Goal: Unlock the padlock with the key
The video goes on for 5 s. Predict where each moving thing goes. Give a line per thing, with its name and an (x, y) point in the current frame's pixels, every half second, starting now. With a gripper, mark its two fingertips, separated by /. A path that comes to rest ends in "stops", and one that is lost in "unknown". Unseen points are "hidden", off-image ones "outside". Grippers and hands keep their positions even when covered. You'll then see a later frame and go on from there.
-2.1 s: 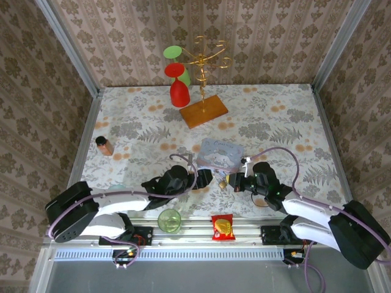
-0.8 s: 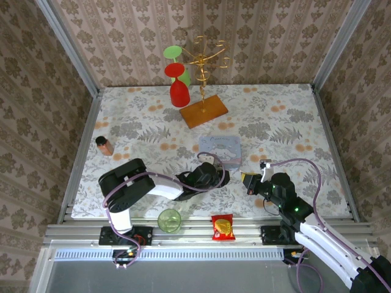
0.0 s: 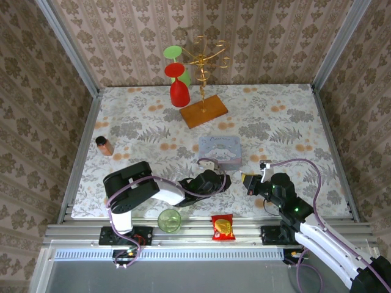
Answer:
robot's left gripper: (224, 179)/(229, 179) (227, 180)/(228, 180) (223, 180)/(229, 179) (225, 179)/(232, 177) (230, 176)/(232, 176) (221, 180)/(224, 179) (214, 179)/(222, 177) (218, 175)/(226, 173) (223, 173)/(225, 173) (224, 175)/(225, 174) (226, 172)/(227, 171)
robot's right gripper: (243, 175)/(243, 175) (243, 180)/(243, 180) (238, 186)/(238, 186) (245, 185)/(245, 185) (247, 184)/(247, 184) (248, 187)/(248, 187) (247, 183)/(247, 183) (247, 179)/(248, 179) (244, 183)/(244, 184) (234, 186)/(234, 186) (231, 185)/(232, 185)

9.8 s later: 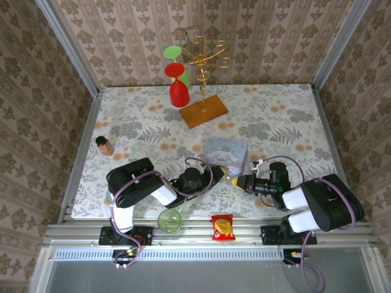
light blue cartoon tin box: (225, 156) (227, 155) (231, 153) (237, 155) (239, 156) (238, 157) (237, 156) (228, 154) (224, 153) stops
brass padlock: (225, 174) (227, 173) (231, 172) (237, 173) (237, 177) (236, 178) (235, 178) (227, 176) (223, 177) stops
small silver key: (230, 180) (233, 178) (236, 177) (241, 178) hidden hidden hidden (230, 182) hidden hidden hidden
robot's left gripper: (225, 171)/(225, 171) (228, 170)/(228, 170) (230, 169)/(231, 169) (237, 171)/(238, 170) (234, 174)/(235, 173) (234, 174)/(235, 173) (233, 175)/(234, 174) (226, 173)/(227, 172) (224, 174)/(225, 173) stops
robot's right gripper: (232, 181)/(232, 181) (235, 179)/(235, 179) (237, 175)/(237, 175) (242, 176)/(242, 177) (238, 181)/(238, 181) (238, 181)/(239, 181) (236, 179)/(240, 179) (234, 176)/(237, 175) (223, 181)/(229, 178) (223, 182)/(227, 180) (223, 181)/(224, 181)

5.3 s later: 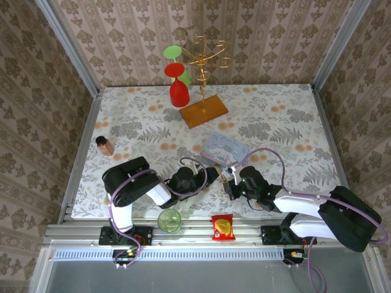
brass padlock: (223, 177) (222, 178) (221, 179) (221, 178) (220, 176) (219, 173) (219, 171) (219, 170) (220, 170) (225, 171) (229, 170)
robot's left gripper: (218, 174)/(220, 172) (215, 175)/(216, 175) (215, 175)/(215, 175) (211, 174)/(214, 173) (199, 167)/(204, 166) (199, 173)/(204, 172) (202, 174)/(207, 174) (203, 175)/(208, 174) (204, 165)/(210, 165) (216, 141)/(223, 144) (224, 145)/(229, 148)
robot's right gripper: (224, 184)/(224, 183) (221, 188)/(222, 187) (226, 187)/(230, 186) (226, 179)/(232, 179) (215, 169)/(220, 168) (219, 172)/(226, 171) (219, 174)/(226, 173) (218, 174)/(226, 173) (221, 173)/(226, 173) (228, 175)/(233, 176) (229, 173)/(234, 175)

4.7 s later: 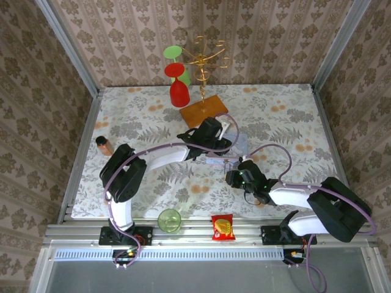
light blue cartoon tin box: (227, 148) (229, 147) (227, 144) (225, 142) (224, 143) (224, 145) (225, 145) (227, 147) (225, 146) (215, 141) (213, 142)
brass padlock: (227, 172) (230, 170) (229, 166) (230, 162) (235, 157) (239, 153) (241, 154) (245, 153) (247, 152) (236, 168) (242, 173)
small silver key: hidden hidden hidden hidden hidden hidden hidden hidden (243, 156) (235, 175) (241, 181)
robot's left gripper: (222, 141)/(228, 144) (224, 145)/(229, 148) (223, 144)/(227, 147) (222, 145)/(226, 147) (223, 147)/(227, 150) (223, 148)/(226, 151) (223, 149)/(227, 152) (225, 151)/(229, 154) (221, 150)/(226, 154) (208, 144)/(215, 149) (201, 142)/(212, 150)
robot's right gripper: (229, 175)/(234, 176) (229, 172)/(233, 174) (227, 165)/(230, 168) (229, 160)/(231, 163) (238, 156)/(241, 160) (239, 153)/(241, 156) (240, 153)/(241, 156) (246, 150)/(247, 154) (245, 146)/(247, 150) (233, 165)/(235, 168) (238, 172)/(241, 174)

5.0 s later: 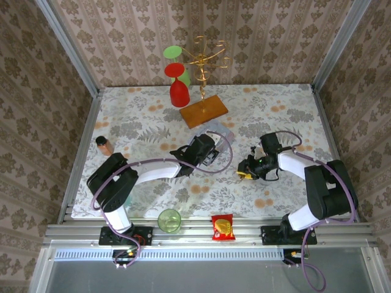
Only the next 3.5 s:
light blue cartoon tin box: (213, 142) (213, 142) (213, 141) (212, 141) (209, 144) (206, 147) stops
robot's left gripper: (201, 142)/(212, 150) (202, 142)/(213, 150) (201, 142)/(213, 150) (199, 138)/(214, 150) (182, 141)/(198, 153) (162, 140)/(183, 150) (112, 145)/(135, 144) (116, 141)/(137, 140)
robot's right gripper: (238, 172)/(242, 174) (241, 174)/(245, 176) (237, 175)/(247, 177) (243, 161)/(252, 162) (247, 155)/(256, 158) (257, 143)/(276, 150) (269, 141)/(290, 144) (266, 136)/(287, 139)

